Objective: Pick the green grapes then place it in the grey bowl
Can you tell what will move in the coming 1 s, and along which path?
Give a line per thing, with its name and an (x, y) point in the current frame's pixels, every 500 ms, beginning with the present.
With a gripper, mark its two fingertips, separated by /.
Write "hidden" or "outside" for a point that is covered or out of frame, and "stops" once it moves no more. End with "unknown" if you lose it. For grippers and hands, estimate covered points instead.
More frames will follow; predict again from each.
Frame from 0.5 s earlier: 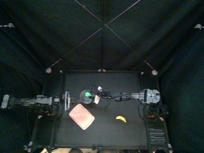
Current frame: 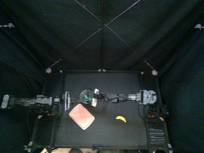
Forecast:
right gripper: (88, 92)/(85, 102) (94, 93)/(93, 101) (100, 96)/(100, 104)

